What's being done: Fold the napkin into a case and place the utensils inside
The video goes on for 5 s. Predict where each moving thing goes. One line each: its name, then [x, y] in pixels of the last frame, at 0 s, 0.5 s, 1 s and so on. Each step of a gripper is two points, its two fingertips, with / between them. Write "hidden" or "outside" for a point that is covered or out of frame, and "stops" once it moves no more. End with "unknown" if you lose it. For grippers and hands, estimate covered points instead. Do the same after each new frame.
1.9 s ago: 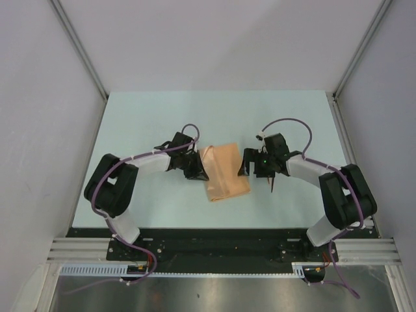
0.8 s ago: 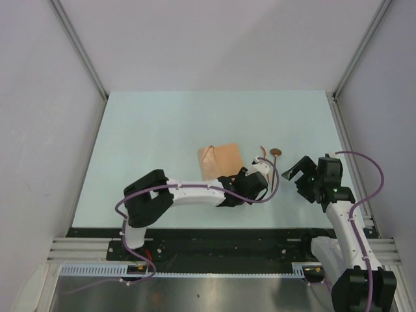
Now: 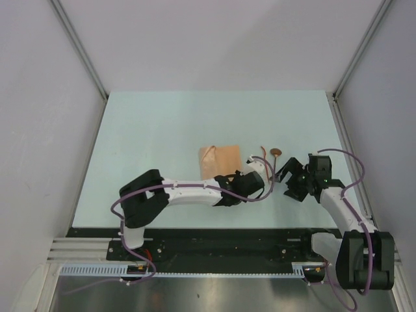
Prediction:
robot's left gripper: [241, 188]/[241, 188] [236, 185]/[236, 185] [236, 184]/[236, 184] [233, 185]/[241, 189] [213, 160]/[213, 160] [207, 169]/[207, 169] [214, 168]/[214, 168] [212, 165]/[212, 165] [214, 170]/[214, 170] [218, 169]/[218, 169] [207, 166]/[207, 166]
robot's right gripper: [270, 178]/[284, 192] [245, 167]/[257, 180] [229, 163]/[238, 172] [233, 169]/[233, 169] [232, 168]/[232, 168] [231, 168]/[231, 168] [229, 167]/[229, 167] stops

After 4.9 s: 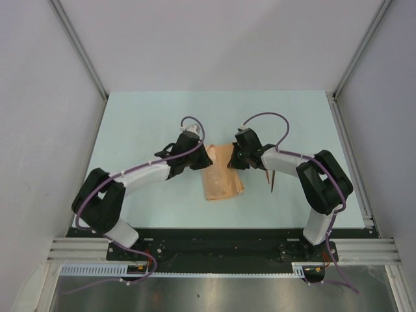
orange cloth napkin: [221, 172] [219, 172] [216, 172] stops
robot's left gripper: [211, 163]/[211, 163] [204, 175]/[204, 175] [207, 173]/[207, 173] [208, 173]/[208, 173] [208, 174]/[208, 174] [208, 174]/[208, 174] [206, 176]/[206, 176] [185, 158]/[192, 153] [171, 148]/[178, 141] [165, 143]/[172, 137] [169, 130]/[177, 125]
robot's right gripper: [229, 166]/[229, 166] [224, 162]/[224, 162] [215, 166]/[215, 166] [211, 170]/[213, 170] [206, 165]/[213, 166] [203, 162]/[211, 162] [207, 169]/[210, 168] [210, 171]/[212, 169] [206, 168]/[208, 167] [216, 170]/[219, 166] [214, 172]/[214, 172]

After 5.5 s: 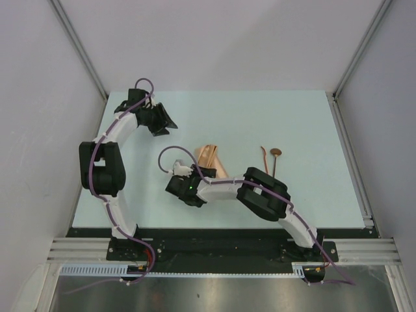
robot's left gripper: [170, 133]/[177, 127] [170, 133]/[177, 128] [195, 160]/[195, 160] [199, 159]/[199, 159] [192, 153]/[192, 153] [197, 174]/[198, 174] [205, 186]/[205, 186] [205, 186]/[205, 186] [205, 187]/[205, 187] [205, 186]/[205, 186] [206, 187]/[209, 185]
robot's right gripper: [212, 174]/[215, 170] [198, 166]/[211, 159] [240, 143]/[242, 144] [222, 151]/[222, 151] [205, 149]/[205, 149] [217, 154]/[227, 153] [219, 186]/[231, 179] [223, 191]/[229, 184] [222, 196]/[229, 188] [226, 192]/[229, 190] [225, 186]/[225, 186]

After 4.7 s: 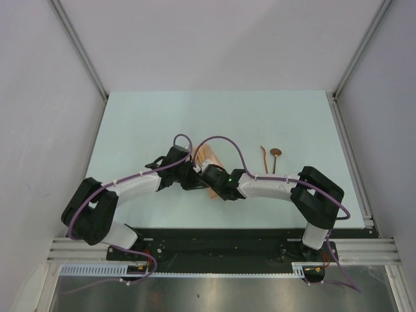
robot's left gripper: [206, 186]/[206, 186] [206, 188]/[212, 186] [209, 190]/[215, 190] [204, 186]/[204, 186] [206, 193]/[206, 193] [212, 190]/[212, 190] [211, 189]/[211, 189] [218, 186]/[218, 186] [215, 192]/[215, 192] [206, 187]/[207, 187] [188, 164]/[196, 160]
robot's right gripper: [227, 190]/[228, 189] [225, 185]/[225, 185] [223, 183]/[223, 183] [222, 184]/[222, 184] [220, 184]/[220, 184] [220, 185]/[220, 185] [220, 186]/[220, 186] [219, 186]/[219, 186] [215, 191]/[215, 191] [215, 191]/[215, 191] [212, 197]/[216, 195]

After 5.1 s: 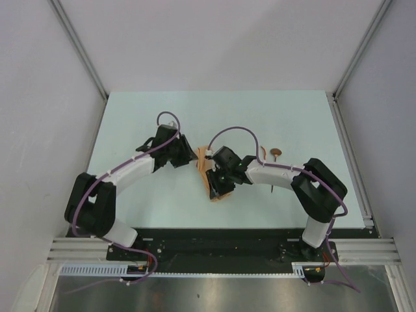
robot's left gripper: [189, 162]/[197, 158] [194, 154]/[199, 151] [194, 151]/[198, 149] stops
robot's right gripper: [211, 197]/[217, 195] [208, 151]/[214, 151] [206, 152]/[213, 152] [208, 152]/[208, 152] [203, 155]/[203, 155] [202, 154]/[202, 154] [197, 153]/[201, 153] [199, 154]/[205, 153] [199, 153]/[208, 151] [197, 156]/[205, 154] [200, 156]/[201, 155]

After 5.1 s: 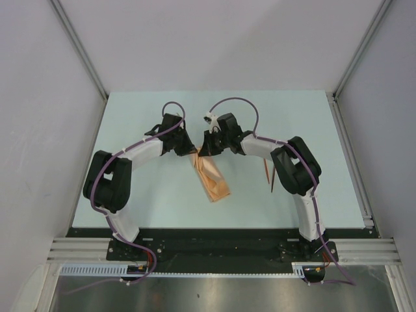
robot's left gripper: [196, 151]/[196, 151] [196, 151]/[196, 151] [197, 151]/[197, 151] [197, 150]/[197, 150] [186, 148]/[190, 147] [191, 158]/[196, 157] [193, 157]/[195, 156] stops

